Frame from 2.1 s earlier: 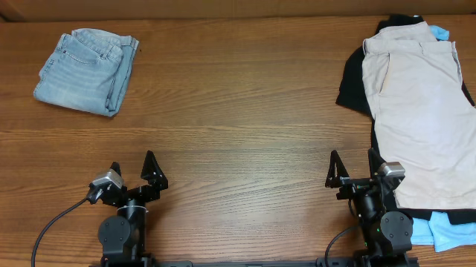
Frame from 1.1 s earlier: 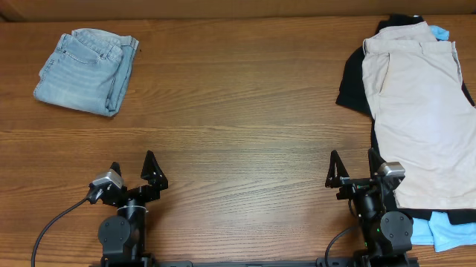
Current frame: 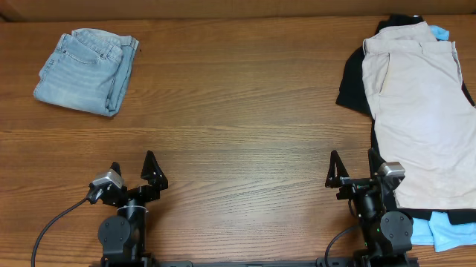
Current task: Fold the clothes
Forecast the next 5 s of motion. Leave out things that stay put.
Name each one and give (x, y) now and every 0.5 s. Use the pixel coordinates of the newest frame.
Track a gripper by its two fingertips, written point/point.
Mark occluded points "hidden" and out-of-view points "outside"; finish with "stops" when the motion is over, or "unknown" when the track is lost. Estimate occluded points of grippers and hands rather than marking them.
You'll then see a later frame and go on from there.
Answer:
robot's left gripper: (117, 163)/(149, 152) (117, 163)/(149, 152) (117, 163)/(149, 152) (118, 163)/(150, 152) (134, 163)/(167, 159) (119, 152)/(160, 148) (135, 131)/(171, 122) (154, 129)/(180, 123) (153, 125)/(181, 119) (153, 125)/(181, 118) (152, 118)/(181, 112)
robot's right gripper: (334, 152)/(370, 150) (334, 152)/(370, 150) (334, 152)/(370, 150) (331, 153)/(366, 150) (329, 154)/(366, 145) (335, 120)/(376, 117) (321, 91)/(358, 94) (365, 100)/(393, 108) (377, 97)/(396, 103) (377, 99)/(386, 102) (384, 98)/(385, 98)

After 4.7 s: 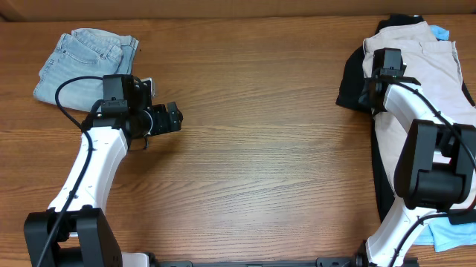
beige shorts: (422, 121) (427, 118) (374, 125) (345, 141) (316, 158) (299, 162) (290, 157) (259, 146) (220, 137) (219, 141) (219, 141)
robot's left gripper: (152, 122)/(181, 116) (151, 113)/(180, 107) (138, 94)/(170, 87) (107, 89)/(140, 79) (185, 73)/(216, 87) (267, 104)/(286, 130) (252, 104)/(274, 126) (171, 101)/(202, 102) (141, 131)/(173, 125) (133, 100)/(168, 92) (127, 87)/(163, 78)
robot's right gripper: (381, 100)/(383, 100) (392, 89)/(394, 89) (291, 120)/(292, 120) (210, 213)/(224, 202) (310, 102)/(341, 112) (361, 94)/(391, 111) (359, 95)/(389, 113) (346, 106)/(374, 122) (302, 128)/(328, 134) (279, 172)/(298, 173) (281, 159)/(299, 160)

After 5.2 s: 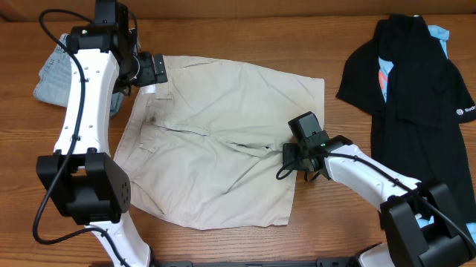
robot's left gripper: (127, 87)/(163, 78) (126, 91)/(163, 83) (104, 77)/(146, 70) (86, 75)/(130, 66) (82, 171)/(125, 148) (105, 208)/(132, 181) (109, 203)/(123, 181) (121, 190)/(124, 184) (121, 186)/(122, 185) (121, 186)/(122, 185) (108, 163)/(109, 162)
robot's right gripper: (286, 158)/(304, 158) (305, 167)/(305, 167) (334, 166)/(334, 166) (342, 146)/(355, 151) (313, 172)/(349, 180) (305, 189)/(332, 197) (299, 190)/(326, 200) (291, 198)/(317, 208) (276, 229)/(296, 233) (289, 239)/(290, 239) (305, 186)/(306, 187)

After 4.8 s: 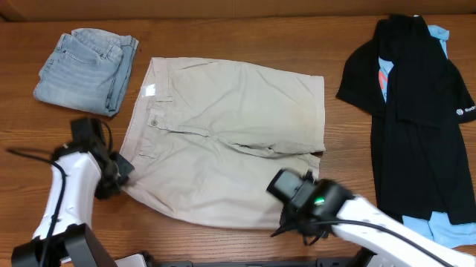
beige shorts: (223, 143) (222, 124) (215, 130) (211, 133) (214, 126) (213, 122) (213, 122) (213, 122) (214, 122) (217, 121) (217, 118)
robot's left gripper: (119, 183)/(120, 182) (100, 156)/(101, 155) (90, 162)/(92, 162) (97, 112)/(98, 111) (113, 96)/(131, 87) (99, 115)/(134, 99) (97, 122)/(131, 112) (109, 131)/(136, 123) (130, 129)/(132, 129) (136, 121)/(137, 120) (151, 72)/(152, 72)
robot's right gripper: (298, 222)/(299, 223) (325, 178)/(326, 178) (333, 171)/(334, 171) (311, 115)/(311, 115) (305, 97)/(326, 101) (299, 111)/(335, 116) (286, 123)/(321, 125) (285, 121)/(319, 122) (286, 119)/(317, 121) (296, 111)/(296, 111) (293, 124)/(293, 124)

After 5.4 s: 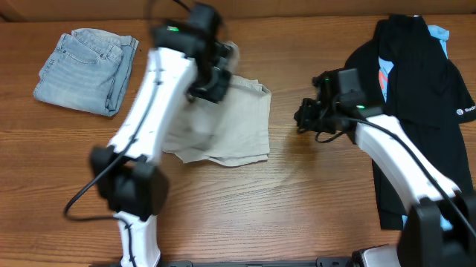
beige shorts: (216, 115) (219, 117) (219, 117) (219, 117) (204, 112) (167, 79) (91, 56) (37, 77) (63, 66) (86, 57) (93, 56)
robot's left gripper: (213, 96)/(222, 98) (235, 120)/(266, 135) (254, 134)/(278, 159) (241, 139)/(263, 164) (242, 143)/(244, 144) (187, 76)/(189, 76) (53, 24)/(57, 24) outside (55, 39)/(58, 38) (63, 31)/(100, 15) (57, 61)/(94, 45)
robot's right gripper: (296, 117)/(297, 117) (327, 107)/(338, 111) (331, 113)/(346, 118) (331, 113)/(346, 118) (331, 114)/(346, 119) (331, 114)/(346, 119) stops

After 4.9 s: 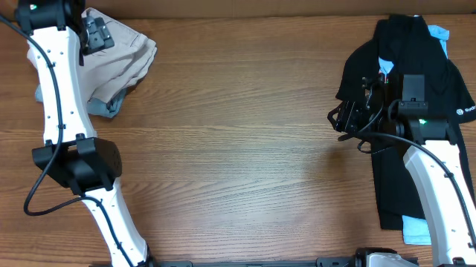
beige shorts: (93, 56) (93, 56) (93, 56) (93, 56) (93, 56) (91, 58) (87, 65) (85, 87) (84, 90) stops
folded light blue jeans: (87, 74) (87, 74) (87, 74) (87, 74) (87, 74) (86, 77) (85, 84) (78, 99) stops
robot's left gripper: (61, 60)/(99, 45) (33, 88)/(59, 62) (59, 87)/(72, 72) (60, 98)/(78, 77) (59, 89)/(71, 75) (70, 87)/(70, 87) (56, 91)/(56, 90) (60, 116)/(63, 112) (61, 124)/(90, 102) (87, 126)/(122, 118) (79, 121)/(111, 108)

